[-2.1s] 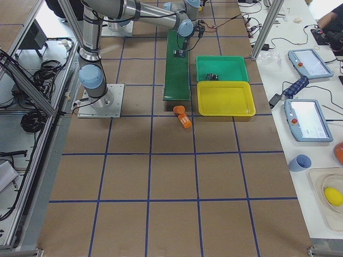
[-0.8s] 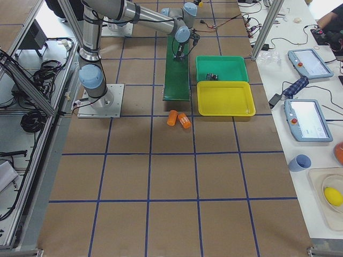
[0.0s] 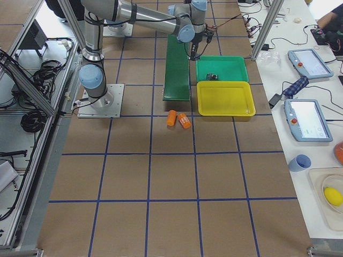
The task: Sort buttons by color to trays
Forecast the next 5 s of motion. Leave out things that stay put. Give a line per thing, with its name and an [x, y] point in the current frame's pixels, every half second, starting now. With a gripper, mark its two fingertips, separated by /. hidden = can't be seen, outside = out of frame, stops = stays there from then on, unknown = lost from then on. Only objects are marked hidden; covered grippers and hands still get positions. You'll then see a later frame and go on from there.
green-capped push button: [193, 57] [200, 62] [206, 67] [213, 72] stops
yellow-capped push button: hidden hidden hidden [181, 25] [181, 33] [181, 42] [182, 48] [182, 50] [182, 51] [183, 53] [186, 54]
robot's left gripper: [186, 13]/[188, 16] [180, 20]/[182, 23] [179, 22]/[181, 26] [182, 13]/[186, 19] outside/[186, 3] outside outside stops
robot's right gripper: [194, 57]/[192, 60] [209, 60]/[208, 64] [215, 64]/[214, 68] [214, 66]/[214, 70] [211, 53]/[209, 63] [193, 44]/[191, 53] [185, 41]/[184, 50] [181, 41]/[180, 50] [179, 46]/[178, 55] [180, 49]/[179, 58] [182, 53]/[182, 60]

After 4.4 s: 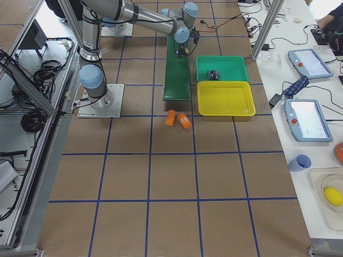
yellow-capped push button: [182, 52] [185, 54] [188, 56] [195, 67] [204, 87] [213, 107] [215, 111] stops
yellow-capped push button: hidden hidden hidden hidden hidden [179, 42] hidden hidden hidden hidden [179, 50]
robot's right gripper: [179, 48]/[178, 57] [182, 52]/[181, 60] [184, 55]/[184, 59] [201, 68]/[200, 72] [214, 92]/[213, 96] [217, 107]/[215, 112] [218, 101]/[216, 111] [207, 76]/[204, 87] [185, 55]/[181, 65] [179, 46]/[176, 57] [181, 44]/[179, 54]

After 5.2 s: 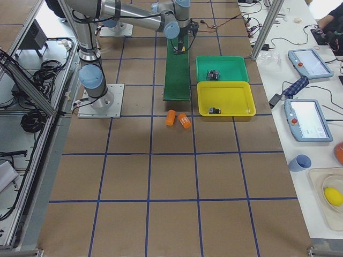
yellow-capped push button: [179, 50] [179, 51] [179, 53] [179, 54] [186, 60] [200, 72] [209, 85] [211, 101] [212, 103] stops
robot's right gripper: [182, 43]/[180, 53] [181, 44]/[180, 54] [181, 48]/[180, 57] [181, 53]/[180, 60] [183, 56]/[183, 59] [201, 65]/[200, 68] [213, 89]/[213, 93] [216, 98]/[216, 102] [213, 91]/[212, 101] [195, 59]/[193, 71] [172, 37]/[171, 48]

